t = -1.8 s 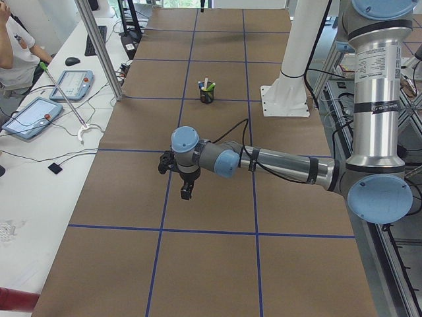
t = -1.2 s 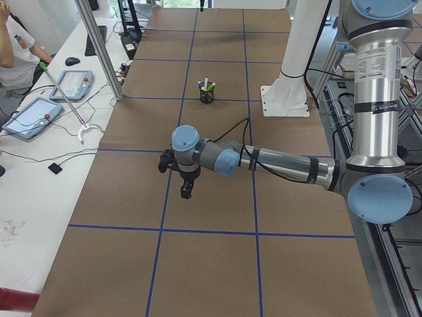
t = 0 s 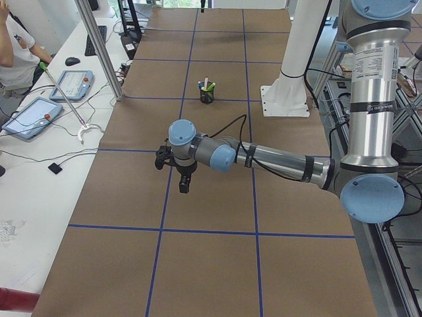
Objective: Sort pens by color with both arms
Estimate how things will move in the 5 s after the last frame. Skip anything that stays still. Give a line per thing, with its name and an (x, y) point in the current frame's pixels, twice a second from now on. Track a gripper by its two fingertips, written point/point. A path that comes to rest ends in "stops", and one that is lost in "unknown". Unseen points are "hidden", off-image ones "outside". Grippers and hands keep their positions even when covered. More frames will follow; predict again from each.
robot's right gripper: (203, 15)/(203, 10) (203, 15)/(202, 11) (203, 18)/(202, 14) (197, 28)/(197, 24) (195, 45)/(193, 41) (199, 59)/(195, 56) (194, 74)/(189, 71) (195, 84)/(191, 81) (199, 84)/(196, 83) stops

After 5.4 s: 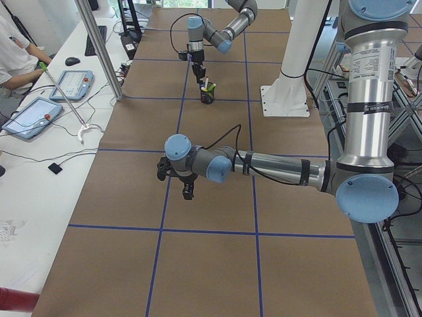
blue marker: (203, 91) (202, 88) (202, 85) (196, 76) (185, 68) (174, 69) (163, 71) (156, 74) (156, 79) (157, 84) (158, 90)
robot's left gripper: (191, 196)/(194, 176) (192, 195)/(194, 175) (191, 194)/(194, 174) (191, 194)/(193, 174) (191, 194)/(193, 174) (190, 192)/(193, 172) (188, 189)/(191, 170) (186, 185)/(190, 165) (188, 185)/(191, 166) (187, 187)/(191, 167) (185, 185)/(188, 165)
robot's right gripper: (201, 86)/(199, 84) (201, 85)/(199, 85) (200, 81)/(198, 80) (193, 68)/(192, 67) (180, 54)/(179, 54) (169, 56)/(169, 56) (160, 59)/(160, 57) (160, 70)/(161, 68) (160, 75)/(161, 74) (161, 77)/(162, 76) (163, 77)/(165, 72)

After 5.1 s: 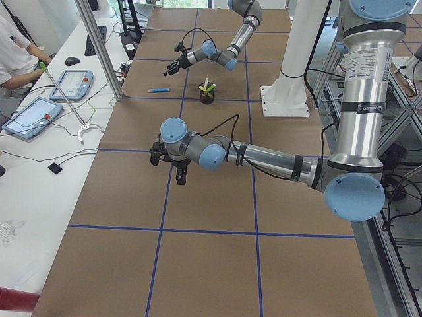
white marker with red cap: (206, 89) (206, 89) (206, 89) (206, 89) (206, 89) (206, 89) (206, 89) (206, 87) (205, 85) (205, 83) (191, 84)
robot's left gripper: (183, 182)/(186, 162) (177, 150)/(177, 133) (188, 113)/(185, 99) (199, 84)/(195, 74) (201, 75)/(198, 68) (205, 78)/(203, 73) (207, 81)/(204, 76) (208, 82)/(206, 78) (208, 82)/(207, 80) (208, 77)/(208, 76) (206, 63)/(205, 62)
robot's right gripper: (164, 75)/(167, 70) (170, 59)/(172, 55) (180, 42)/(182, 40) (188, 31)/(189, 30) stops

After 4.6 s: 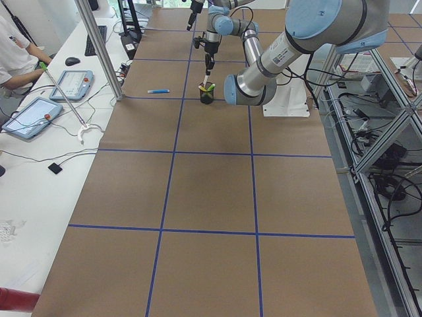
white marker with red cap: (205, 83) (189, 84) (173, 85) (158, 86) (155, 89) (154, 92) (152, 95) stops
robot's left gripper: (208, 76)/(208, 75) (205, 62)/(204, 60) (188, 66)/(188, 64) (164, 84)/(164, 82) (156, 91)/(156, 89) (155, 92)/(155, 90) (160, 89)/(161, 78) (180, 87)/(180, 75) (200, 89)/(197, 75) (205, 90)/(202, 75) (202, 91)/(198, 76)
robot's right gripper: (188, 32)/(190, 30) (188, 33)/(189, 31) (187, 35)/(189, 33) (186, 35)/(188, 33) (186, 36)/(188, 33) (187, 36)/(189, 33) (187, 37)/(188, 34) (186, 38)/(188, 35) (185, 39)/(187, 37) (184, 50)/(190, 51) (197, 69)/(205, 68)

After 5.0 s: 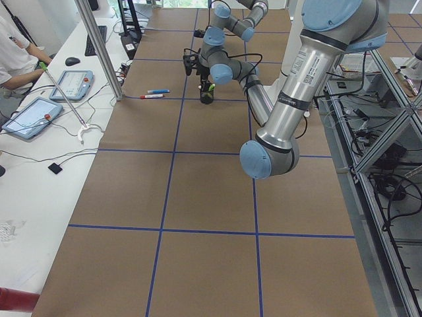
green highlighter: (208, 90) (208, 90) (208, 90) (208, 90) (209, 89) (209, 89) (209, 89) hidden hidden (174, 67) (166, 82)
robot's right gripper: (197, 68)/(205, 68) (206, 80)/(216, 79) (205, 86)/(216, 85) (208, 88)/(218, 87) (210, 89)/(218, 88) (208, 88)/(216, 87) (210, 87)/(213, 87) (208, 69)/(210, 69) (195, 52)/(197, 53) (169, 66)/(171, 66) (154, 88)/(155, 88)

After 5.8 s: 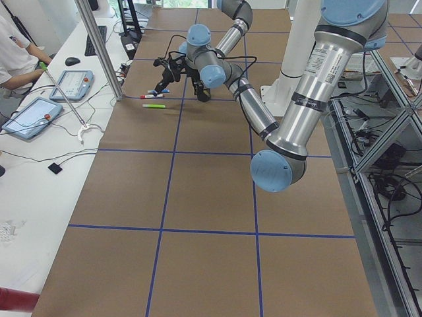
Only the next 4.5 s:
robot's left gripper: (196, 94)/(189, 78) (189, 91)/(182, 76) (183, 82)/(179, 70) (182, 82)/(182, 72) (187, 81)/(187, 72) (196, 86)/(196, 79) (199, 87)/(199, 81) stops
robot's right gripper: (155, 96)/(157, 95) (162, 72)/(168, 71) (175, 50)/(180, 49) (180, 48)/(184, 47) (184, 47)/(187, 45) stops

